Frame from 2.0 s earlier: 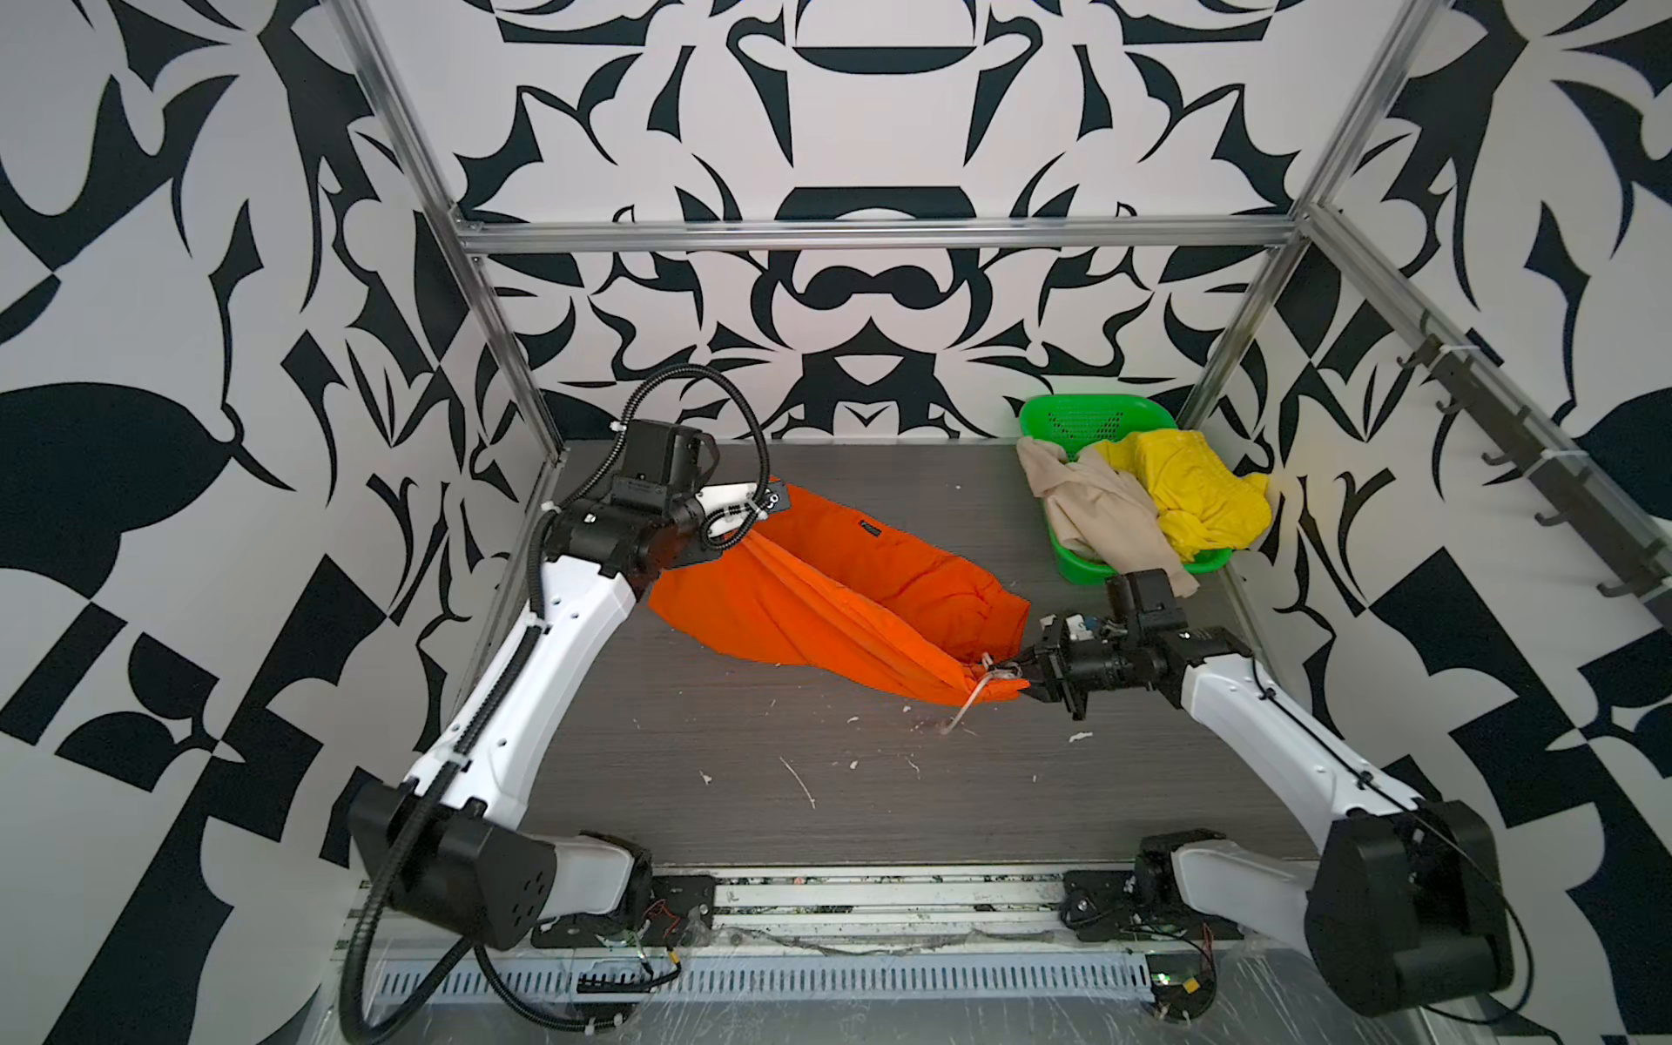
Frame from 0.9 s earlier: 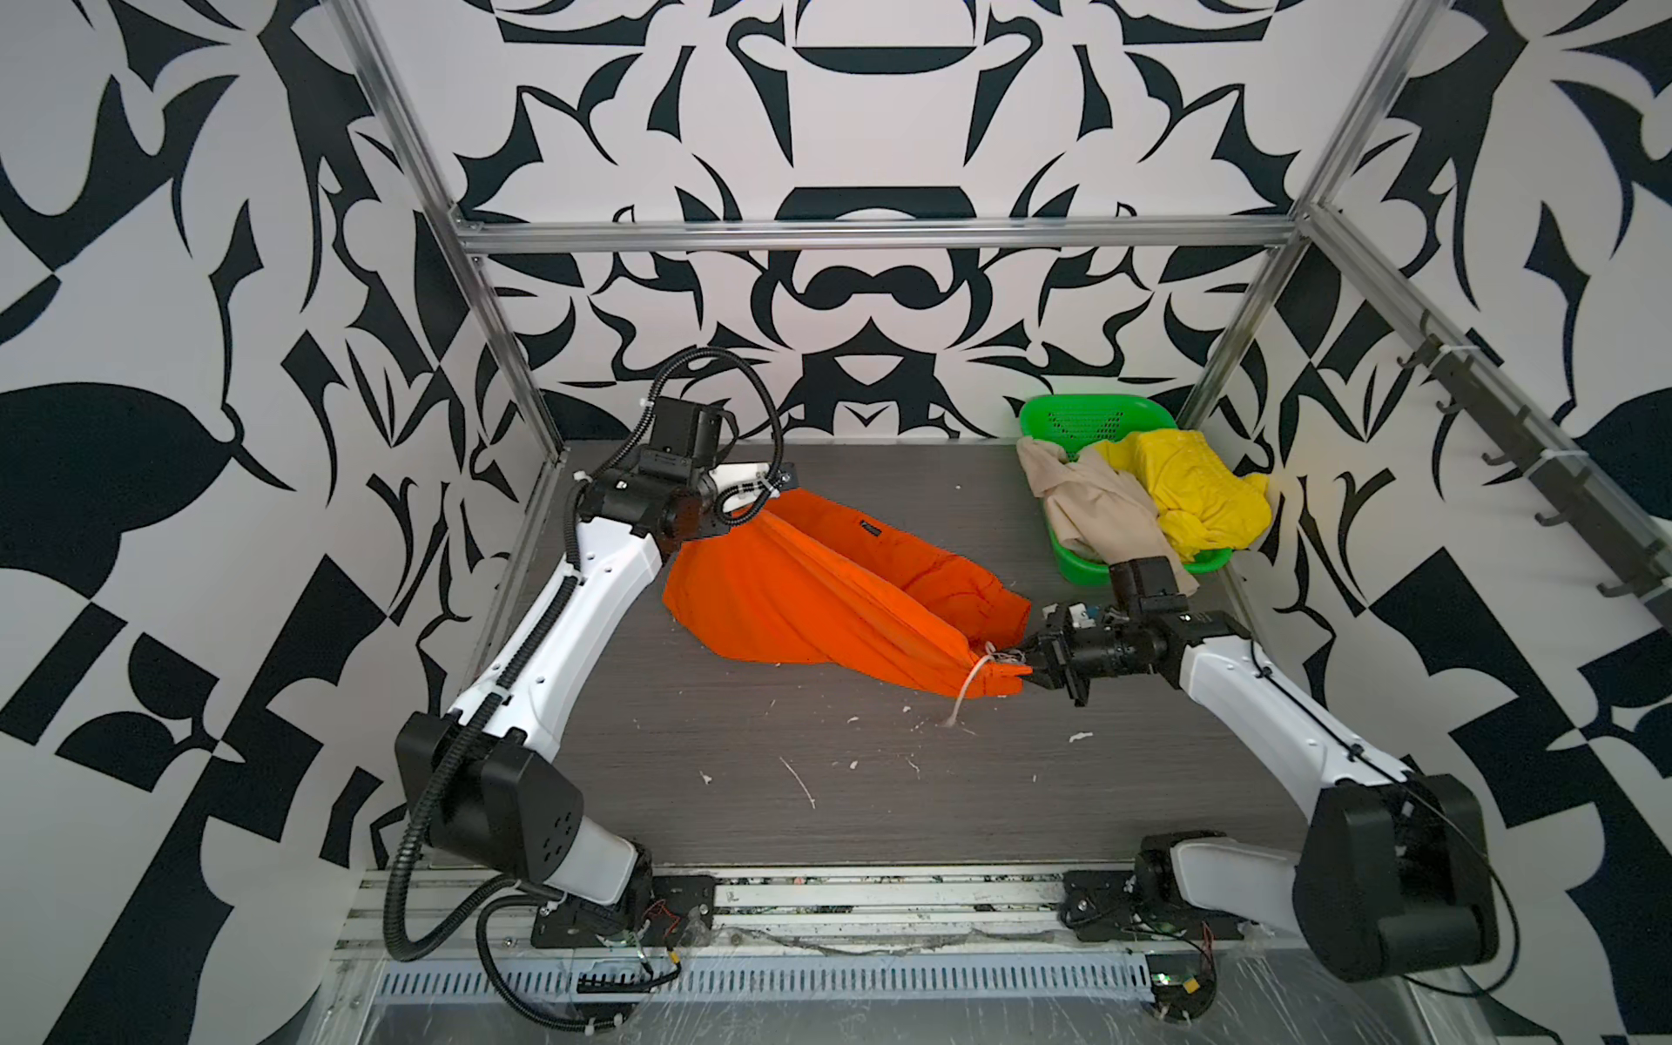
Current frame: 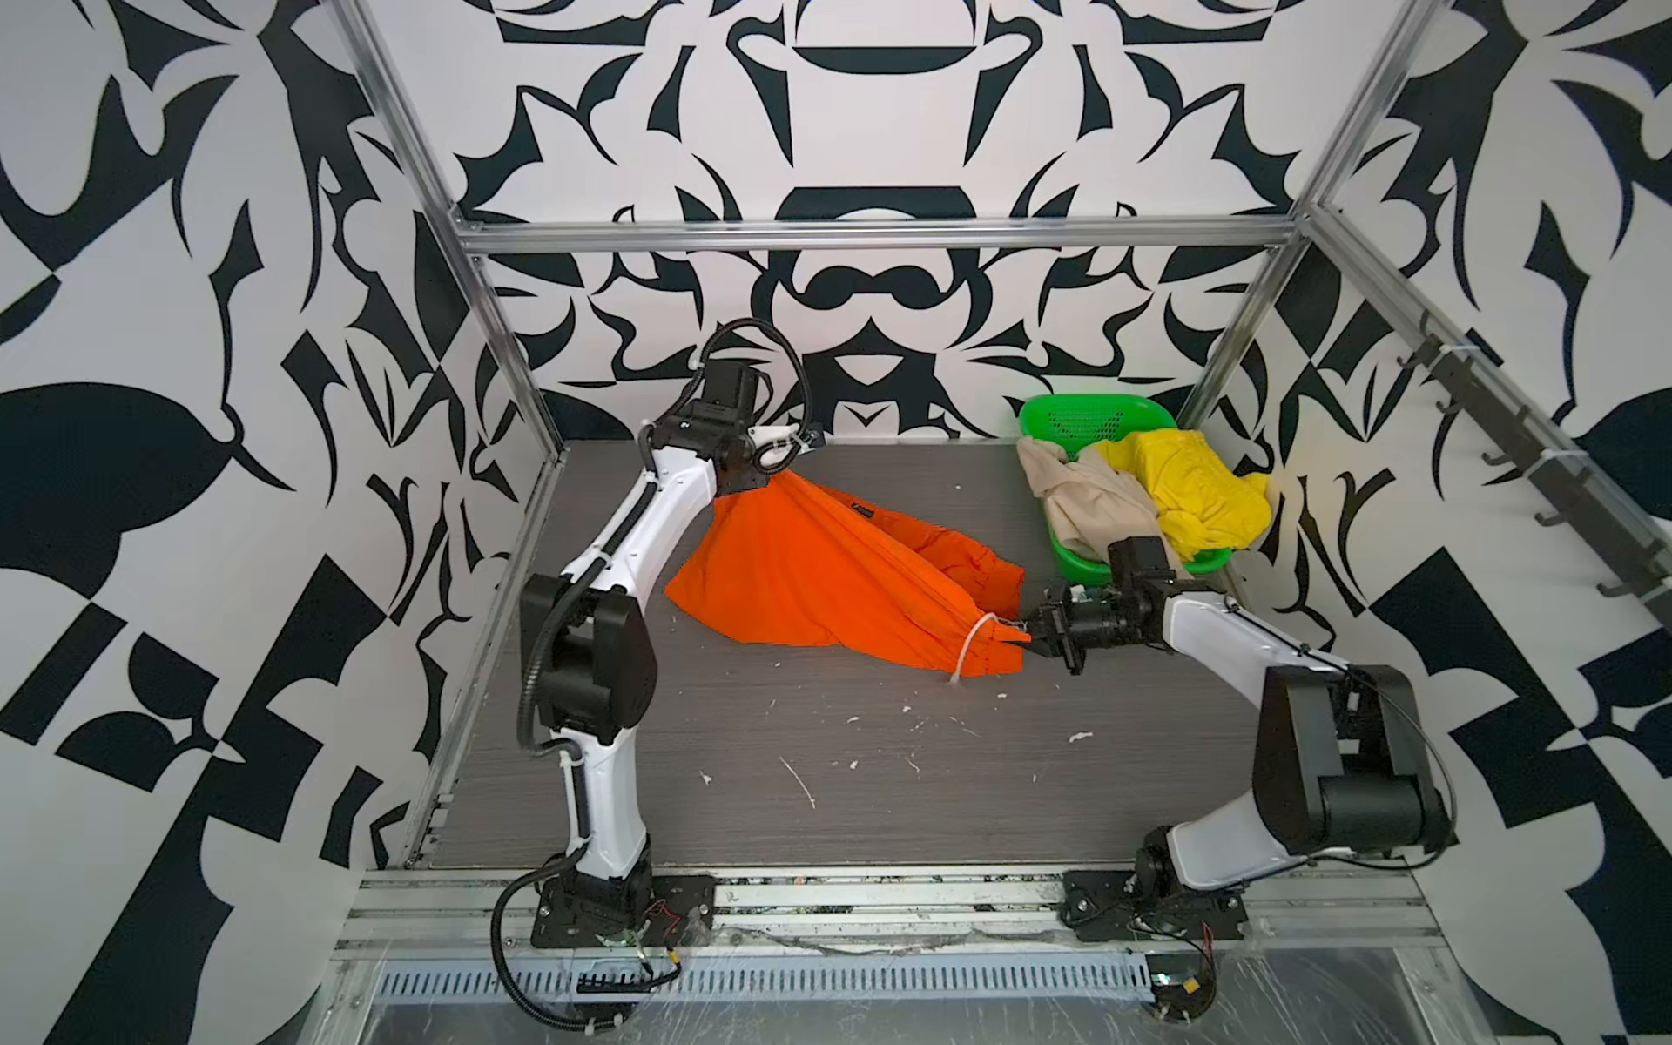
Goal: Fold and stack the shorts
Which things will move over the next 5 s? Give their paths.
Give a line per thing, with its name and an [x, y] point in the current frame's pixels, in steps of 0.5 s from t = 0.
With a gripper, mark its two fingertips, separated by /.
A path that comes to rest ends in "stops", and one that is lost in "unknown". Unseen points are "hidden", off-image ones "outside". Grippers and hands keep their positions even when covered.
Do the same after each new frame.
orange shorts: [836, 577] [852, 577] [852, 577] [856, 580] [865, 619] [870, 669] stops
robot's left gripper: [746, 452]/[746, 453] [734, 438]/[757, 478] [723, 503]/[769, 518] [737, 610]/[778, 597] [709, 699]/[748, 673] [696, 596]/[741, 581] [723, 567]/[755, 550] [734, 576]/[757, 551] [739, 561]/[762, 543] [753, 568]/[765, 560] [751, 556]/[751, 556]
robot's right gripper: [998, 634]/[998, 635] [1008, 557]/[1020, 606] [979, 545]/[1015, 580] [919, 609]/[961, 633] [952, 684]/[995, 707] [1065, 618]/[1096, 657] [1053, 658]/[1077, 689] [1051, 661]/[1073, 688] [1048, 665]/[1068, 690] [1049, 668]/[1066, 688] [1059, 671]/[1062, 675]

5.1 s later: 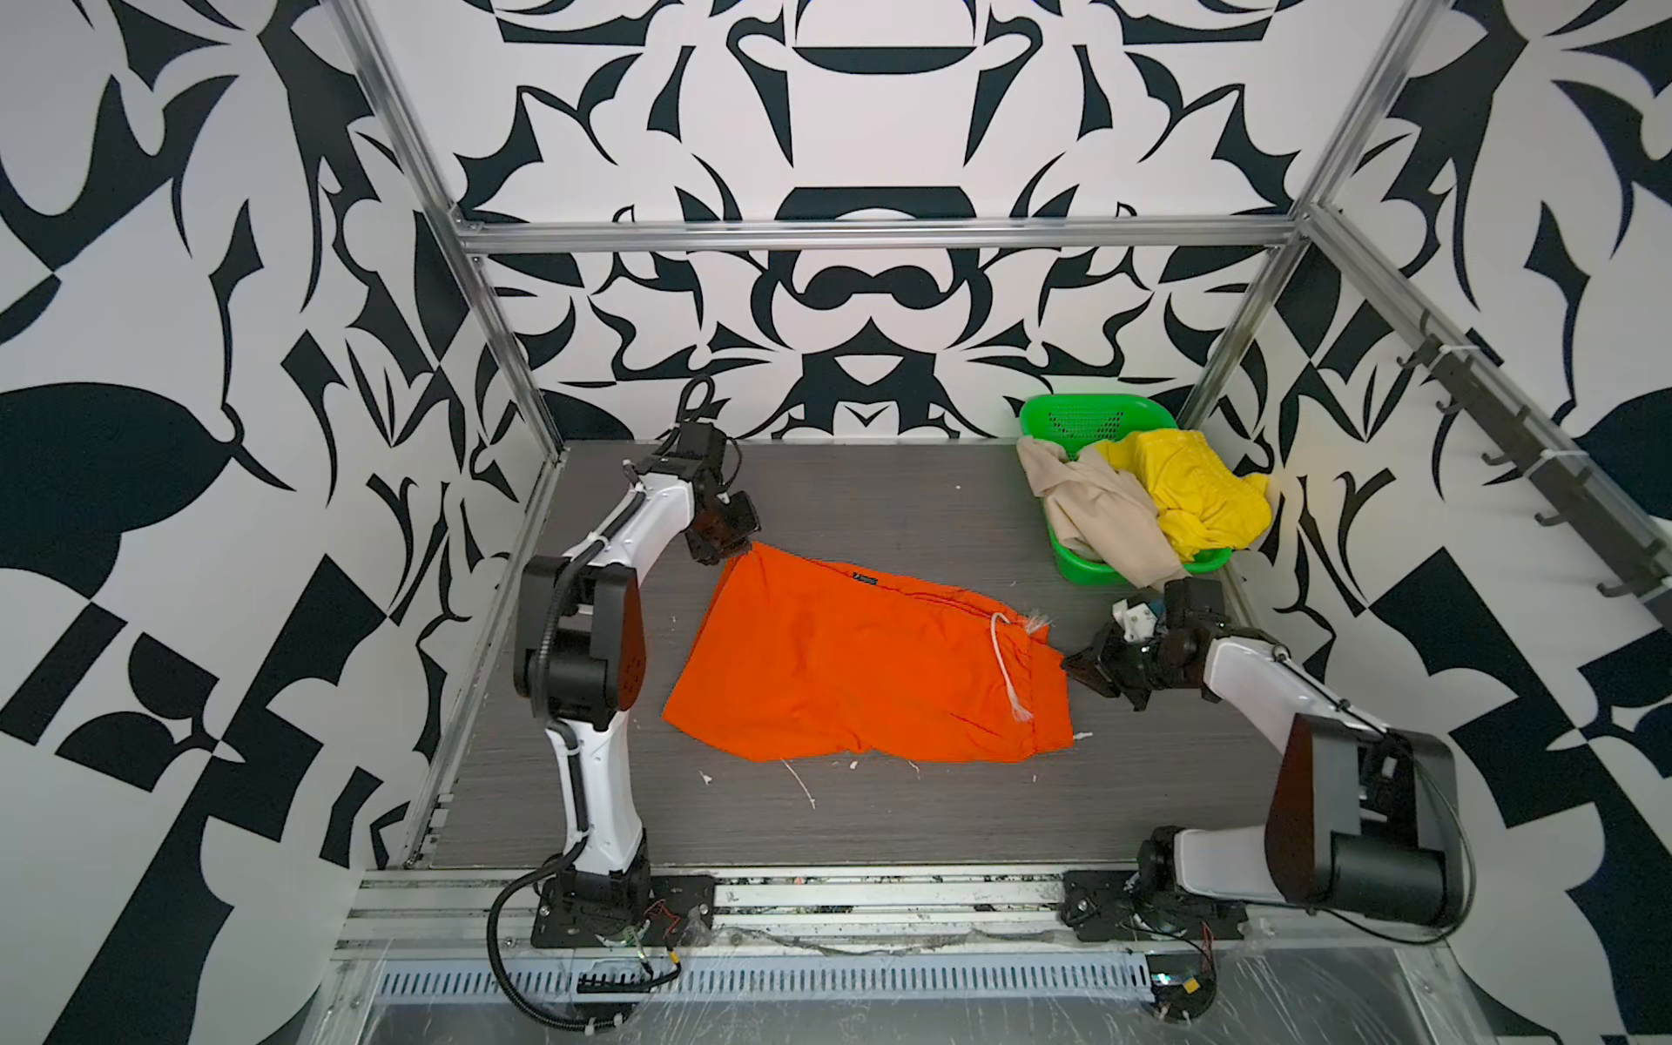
robot's left gripper: [748, 546]/[748, 546] [741, 539]/[741, 539] [744, 543]/[744, 543] [736, 543]/[736, 543] [701, 548]/[701, 548] [701, 558]/[701, 558] [689, 543]/[718, 530] [708, 580]/[736, 565] [726, 625]/[752, 611] [713, 653]/[742, 640] [710, 658]/[739, 645]
robot's right gripper: [1062, 668]/[1063, 669] [1058, 649]/[1068, 661] [1044, 642]/[1060, 661] [1059, 616]/[1059, 616] [1037, 584]/[1037, 584] [1025, 572]/[1026, 572] [1020, 539]/[1045, 547] [922, 572]/[948, 571] [861, 596]/[885, 597] [913, 641]/[940, 644] [837, 559]/[865, 548]

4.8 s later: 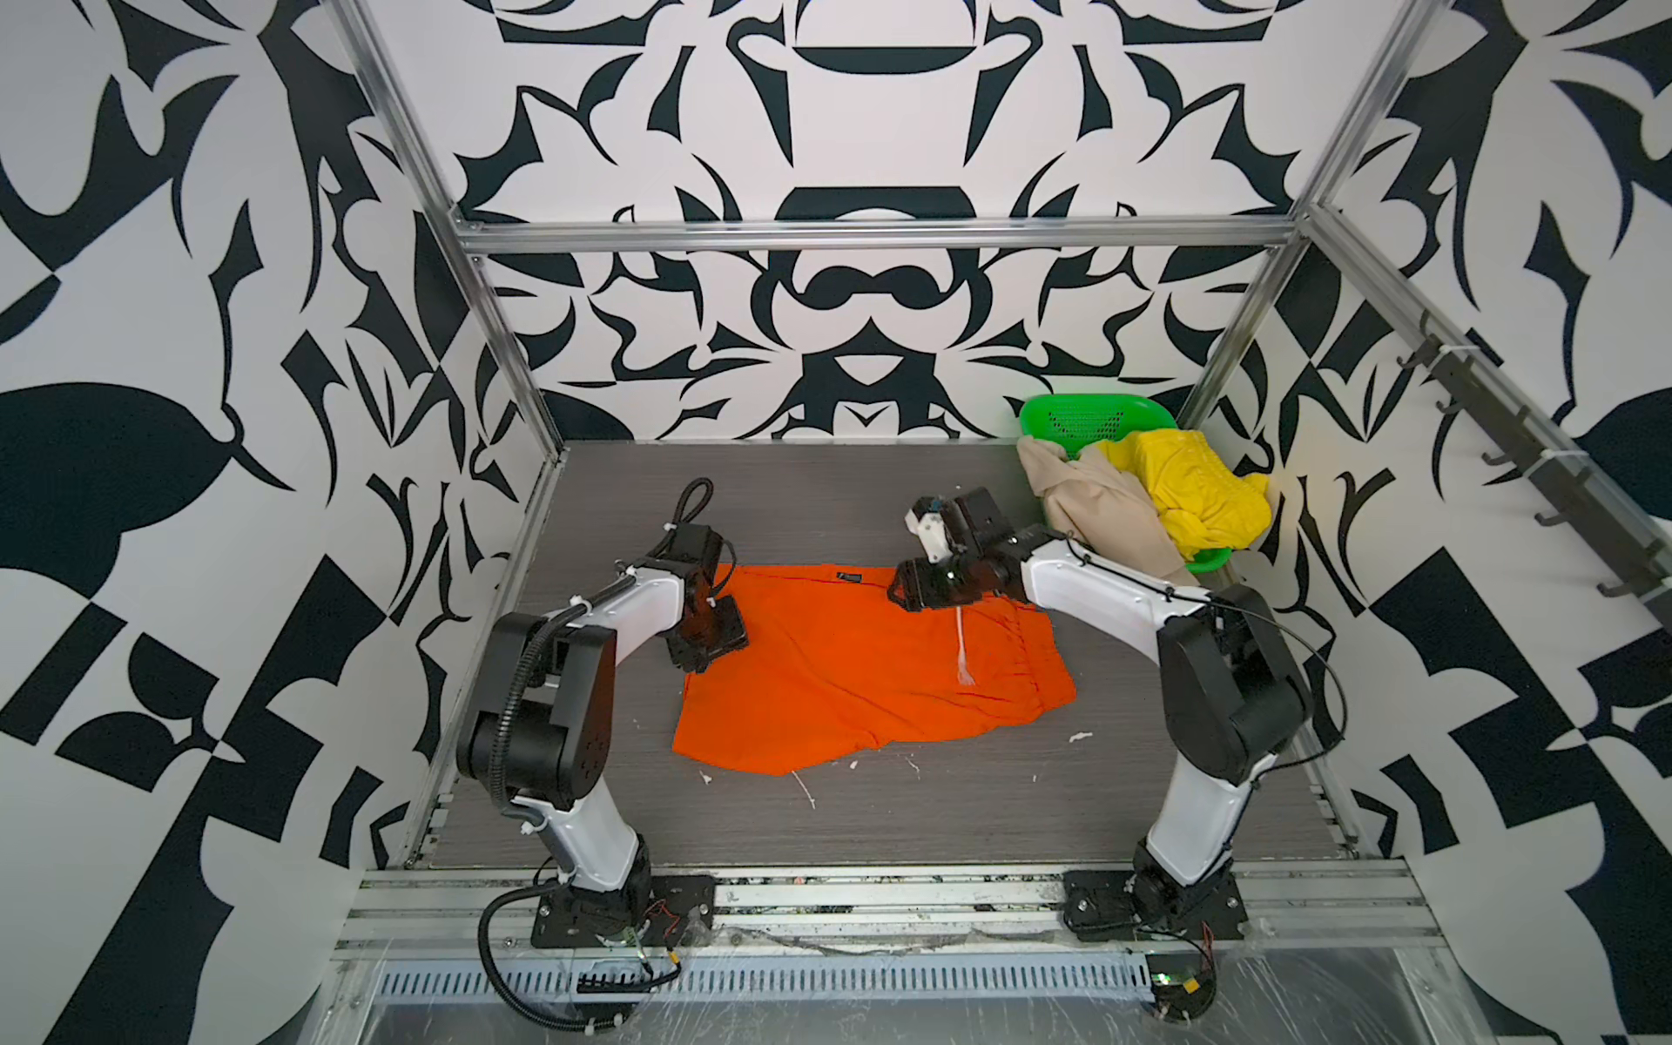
robot's left gripper: [710, 658]/[739, 645] [710, 657]/[739, 643] [708, 657]/[738, 644] [697, 661]/[734, 644] [744, 577]/[783, 567] [961, 596]/[992, 626] [1036, 667]/[1053, 709] [1032, 672]/[1044, 712] [1015, 681]/[1022, 694] [1017, 670]/[1023, 681] [1018, 669]/[1024, 679]
robot's right gripper: [888, 597]/[919, 593] [798, 599]/[820, 587] [790, 593]/[813, 583] [818, 561]/[844, 557] [923, 547]/[954, 549] [1074, 589]/[1100, 610] [1105, 623]/[1124, 653] [1099, 634]/[1120, 667] [1088, 650]/[1106, 690] [1062, 646]/[1076, 690] [1041, 639]/[1054, 683]

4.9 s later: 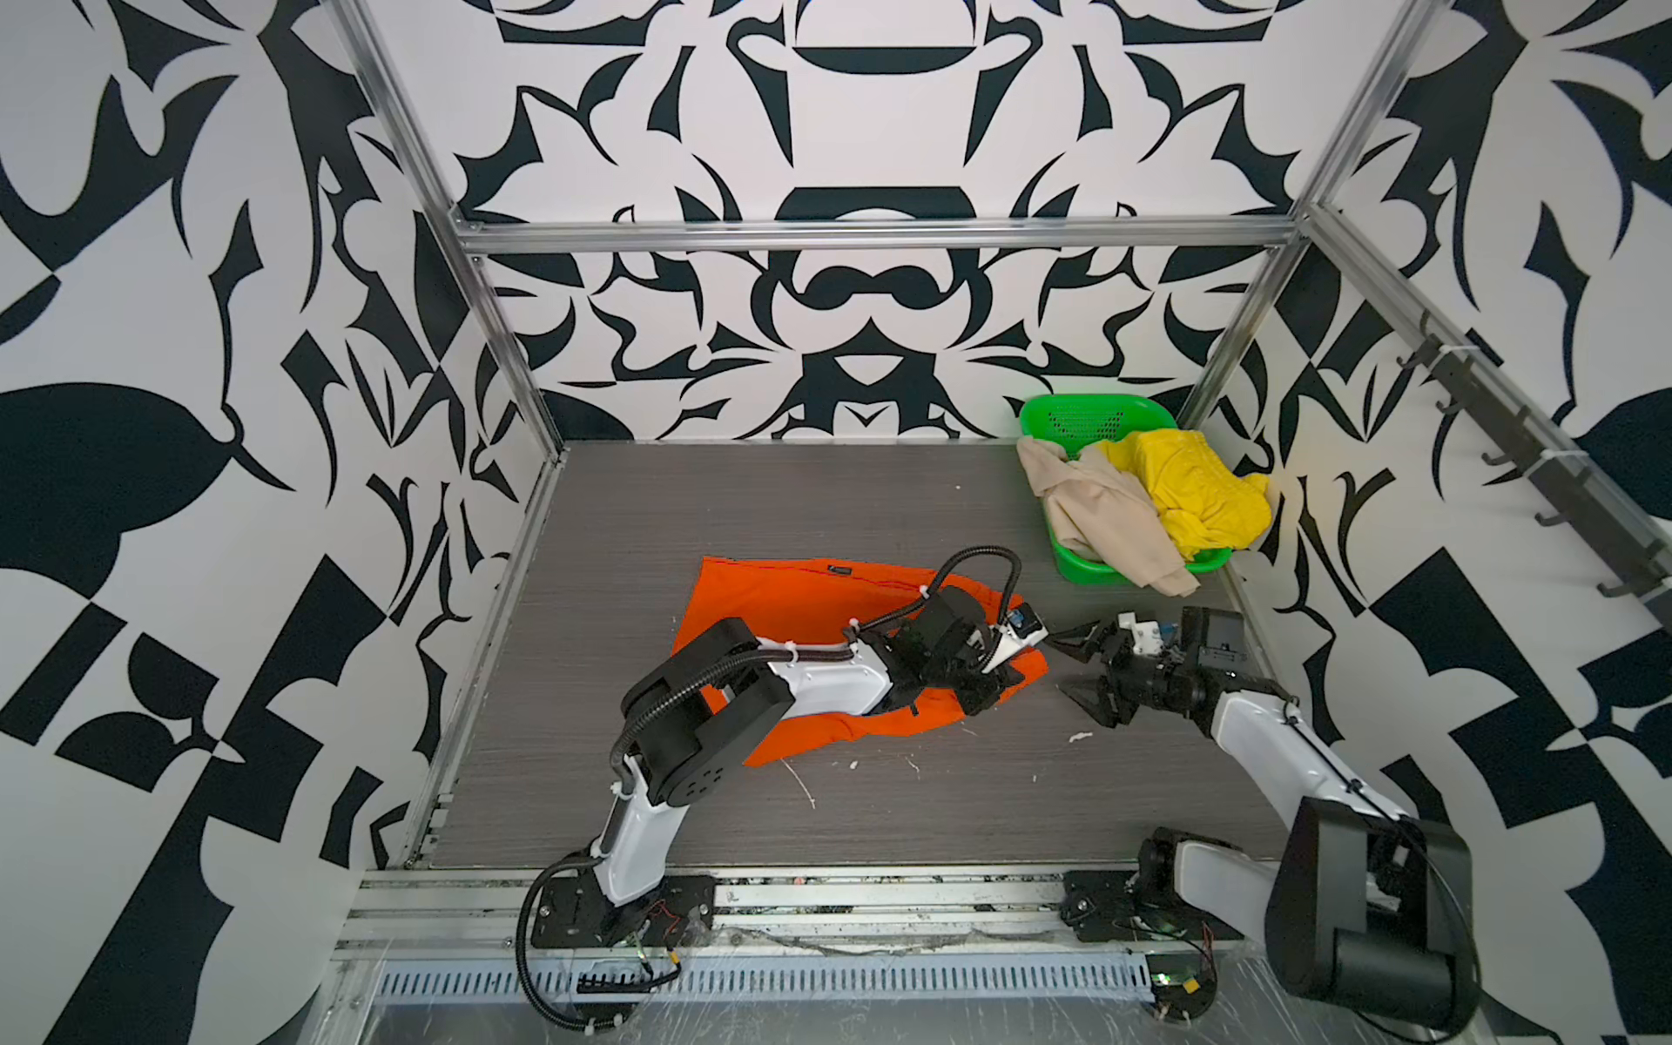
orange shorts: [844, 651] [852, 654] [860, 658] [874, 644] [860, 644] [849, 649] [844, 656] [804, 630] [764, 603] [724, 577] [711, 573]
robot's left gripper: [1017, 669]/[1023, 680] [1024, 677]/[1029, 688] [1000, 636]/[1023, 668] [798, 596]/[833, 590] [746, 662]/[766, 652] [761, 653]/[775, 646] [708, 639]/[741, 617] [779, 629]/[811, 613] [756, 623]/[790, 611] [678, 576]/[711, 562] [674, 554]/[717, 542]
robot's right gripper: [1045, 639]/[1058, 683] [1021, 637]/[1034, 680] [1021, 658]/[1025, 667] [1023, 593]/[1030, 597] [957, 562]/[964, 562] [824, 596]/[832, 594] [766, 609]/[809, 600] [919, 621]/[960, 629] [948, 627]/[988, 639] stops

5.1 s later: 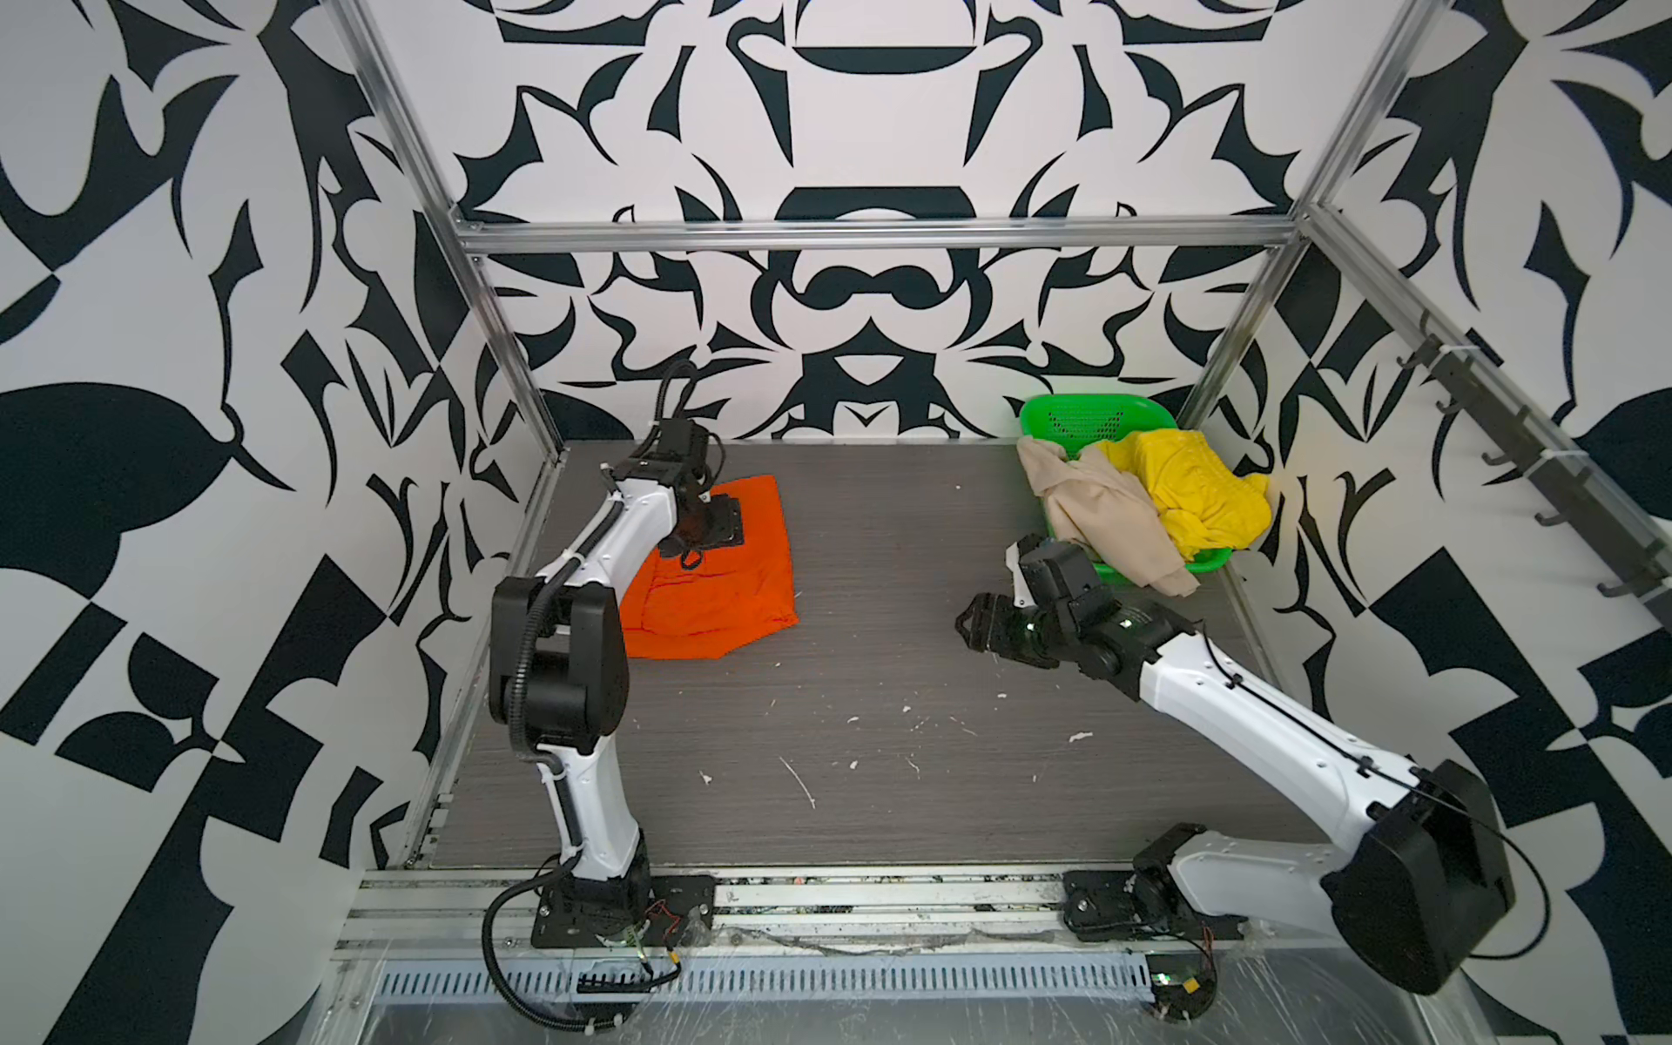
orange shorts: [708, 572] [689, 564] [652, 531] [635, 515] stops
beige shorts: [1103, 512] [1103, 512] [1103, 512] [1103, 512] [1103, 512] [1103, 512] [1102, 513] [1106, 502] [1111, 477] [1100, 462] [917, 619]
robot's left gripper: [687, 544]/[733, 536] [667, 586]/[714, 581] [618, 536]/[662, 530] [625, 499]/[674, 495] [741, 493]/[791, 500] [790, 531]/[837, 537] [795, 533]/[842, 537] [790, 530]/[838, 534] [784, 513]/[833, 518] [779, 493]/[829, 501] [762, 519]/[813, 532]
robot's right gripper: [957, 623]/[997, 635] [957, 619]/[997, 630] [956, 615]/[996, 626] [980, 588]/[1023, 597] [1104, 542]/[1157, 556] [1136, 529]/[1194, 545] [1103, 509]/[1161, 527] [1090, 516]/[1092, 517] [1165, 372]/[1166, 373] [1163, 351]/[1163, 351] [926, 501]/[926, 501]

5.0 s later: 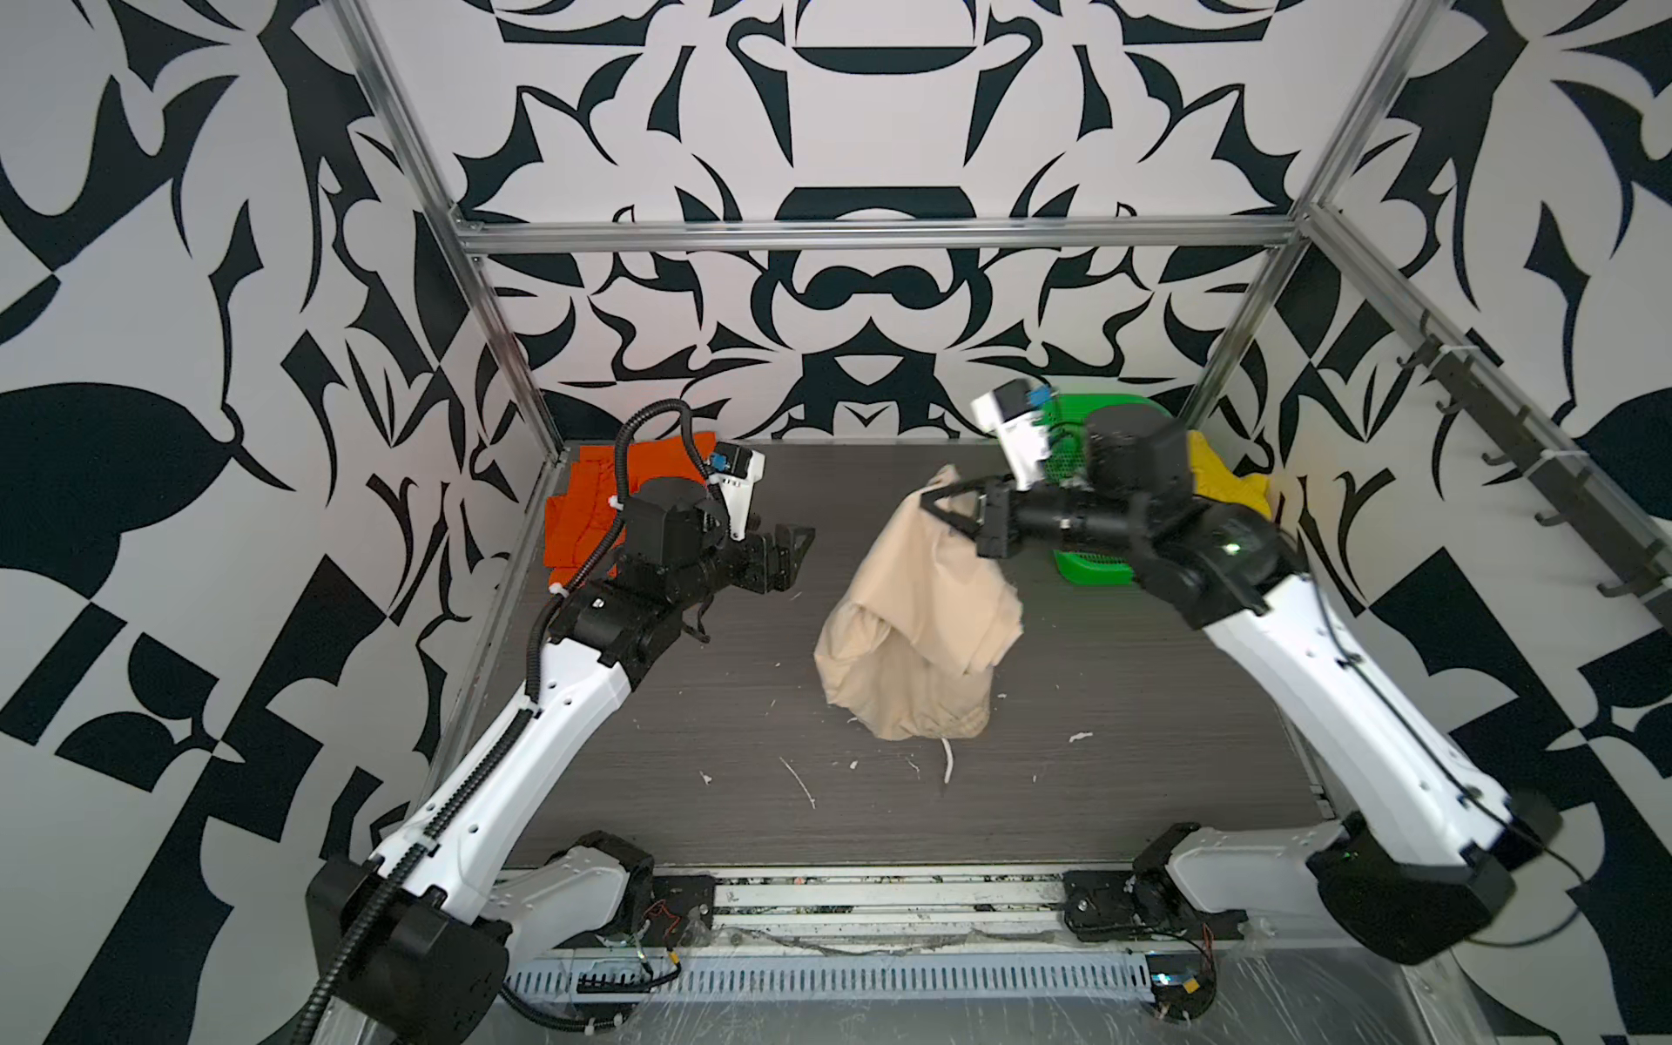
beige shorts: [917, 619] [839, 627] [846, 630] [854, 632] [889, 616] [923, 599] [878, 629] [861, 642] [860, 638] [865, 627] [870, 617]
robot's left gripper: [761, 519]/[813, 532] [744, 538]/[797, 554] [761, 601]/[809, 604] [778, 648]/[820, 646] [831, 623]/[834, 624] [902, 607]/[921, 608] [713, 615]/[755, 600] [706, 646]/[750, 635] [751, 654]/[795, 642] [749, 656]/[775, 650] [720, 613]/[726, 612]
robot's right gripper: [925, 502]/[926, 502] [858, 549]/[861, 548] [957, 587]/[1002, 580] [898, 651]/[942, 644] [924, 605]/[926, 605] [921, 517]/[921, 517] [760, 582]/[774, 577] [788, 579]/[829, 568] [956, 626]/[992, 650] [956, 618]/[973, 632] [992, 568]/[992, 568]

